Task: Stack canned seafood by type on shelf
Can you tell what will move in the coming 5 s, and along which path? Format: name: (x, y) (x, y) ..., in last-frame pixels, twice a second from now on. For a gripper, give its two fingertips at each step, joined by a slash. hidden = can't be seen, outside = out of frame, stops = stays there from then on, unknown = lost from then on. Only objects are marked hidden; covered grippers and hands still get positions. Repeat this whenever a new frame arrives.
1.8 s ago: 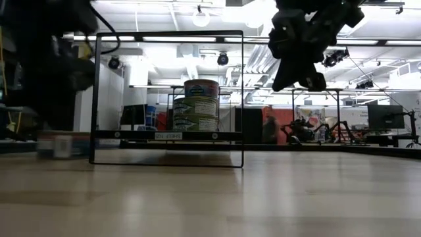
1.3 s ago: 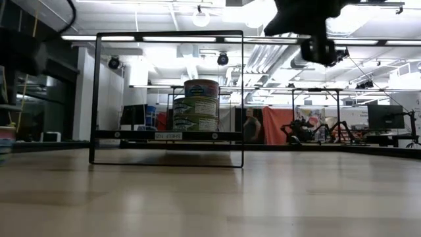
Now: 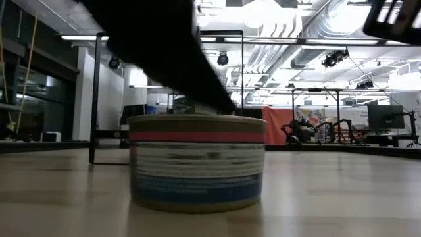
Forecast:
pink and blue salmon can: (197, 163) (199, 163) (199, 163) (199, 163) (199, 163) (199, 163) (204, 163) (209, 163) (214, 163) (214, 163) (210, 163)
robot's left gripper: (230, 95)/(230, 95) (138, 30)/(138, 30) (136, 81)/(136, 81) (136, 86)/(136, 86) (136, 83)/(136, 83) (136, 83)/(136, 83) (136, 83)/(136, 83) (129, 122)/(129, 122) (141, 107)/(140, 107) (151, 31)/(151, 31) (150, 77)/(150, 77)
robot's right gripper: outside (390, 9)/(390, 9) (354, 125)/(354, 125) (358, 132)/(358, 132) (374, 145)/(374, 145) (374, 144)/(374, 144) (370, 141)/(369, 141) (370, 177)/(370, 177) (341, 175)/(341, 175) (361, 182)/(361, 182) (291, 151)/(291, 151)

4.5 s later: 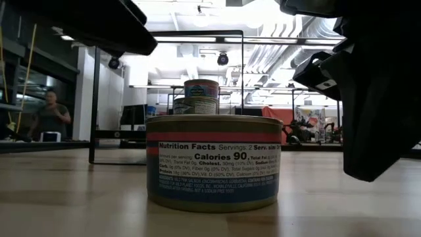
pink and blue salmon can: (214, 163) (210, 163) (210, 163) (209, 163) (197, 146) (177, 118) (167, 120) (164, 125) (172, 126) (184, 127) (198, 128)
robot's left gripper: (151, 31)/(151, 31) (150, 77)/(150, 77) (157, 89)/(157, 89) (160, 96)/(160, 96) (153, 111)/(153, 111) (124, 117)/(124, 117) (124, 116)/(124, 116) (122, 140)/(122, 140) (126, 115)/(126, 115) (198, 81)/(198, 81) outside
robot's right gripper: (361, 182)/(361, 182) (291, 151)/(291, 151) (289, 151)/(289, 151) (283, 149)/(283, 149) (275, 139)/(275, 139) (221, 51)/(221, 51) (192, 43)/(192, 43) (178, 38)/(178, 38) (310, 73)/(310, 73) (376, 63)/(376, 63) (283, 21)/(283, 21)

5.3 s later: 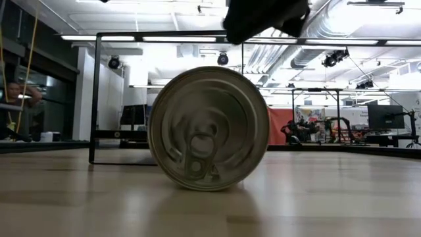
pink and blue salmon can: (209, 128) (225, 128) (227, 128) (225, 128) hidden hidden hidden hidden (212, 73) (206, 76) (198, 79)
robot's right gripper: (231, 32)/(233, 41) (226, 30)/(234, 75) (230, 96)/(237, 118) (229, 121)/(234, 130) (280, 68)/(270, 94) outside (310, 22)/(323, 40) (246, 37)/(252, 50) (217, 64)/(221, 76) (211, 74)/(216, 85) (199, 74)/(205, 86)

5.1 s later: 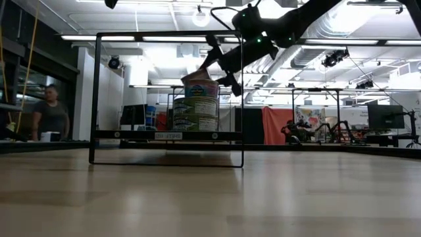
pink and blue salmon can: (197, 80) (197, 80) (198, 80) (199, 80) (200, 80) (200, 80) (203, 80) (207, 80) (211, 80) stops
robot's left gripper: outside outside outside outside outside outside stops
robot's right gripper: (197, 75)/(203, 86) (197, 76)/(203, 87) (197, 76)/(203, 87) (197, 77)/(203, 89) (198, 77)/(206, 92) (195, 73)/(206, 93) (198, 73)/(209, 93) (205, 75)/(218, 93) (208, 73)/(222, 90) (206, 71)/(220, 88) (205, 71)/(219, 87)

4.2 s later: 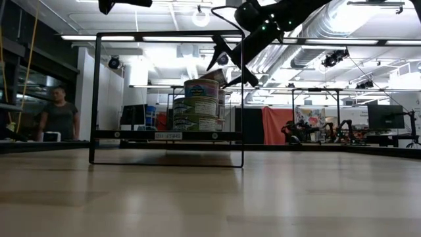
pink and blue salmon can: hidden hidden hidden hidden hidden hidden hidden hidden (111, 142) (84, 144) (38, 145)
robot's left gripper: (151, 0)/(151, 0) (151, 0)/(151, 0) (151, 0)/(151, 0) outside (142, 46)/(142, 46) (119, 113)/(119, 113) (107, 123)/(107, 123) (107, 133)/(107, 133) (118, 140)/(118, 140) (74, 135)/(74, 135) outside
robot's right gripper: (207, 72)/(221, 88) (206, 72)/(220, 89) (208, 74)/(222, 90) (218, 70)/(233, 85) (250, 70)/(267, 79) (295, 99)/(313, 99) (301, 106)/(302, 106) (294, 105)/(294, 105) (292, 105)/(292, 105) (284, 104)/(284, 104) (277, 94)/(277, 94)

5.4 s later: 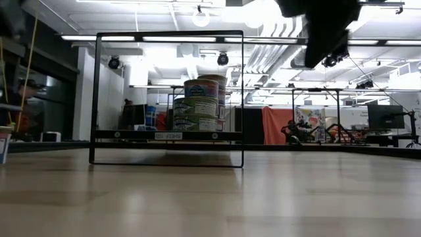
pink and blue salmon can: (0, 145) (0, 145) (0, 145) (45, 151) (90, 157) (126, 161) (125, 161) (125, 161) (125, 161) (129, 161) (132, 161)
robot's left gripper: outside outside outside outside (116, 101)/(116, 101) (30, 19)/(30, 19) (75, 87)/(75, 87) (81, 93)/(81, 93) (90, 104)/(90, 104) (101, 120)/(101, 120) (102, 123)/(102, 123)
robot's right gripper: (307, 70)/(307, 70) (362, 39)/(362, 39) (420, 59)/(420, 59) outside outside (379, 113)/(379, 113) (251, 163)/(251, 163) (228, 147)/(228, 147) (213, 137)/(213, 137) (200, 129)/(200, 129) (197, 119)/(197, 119)

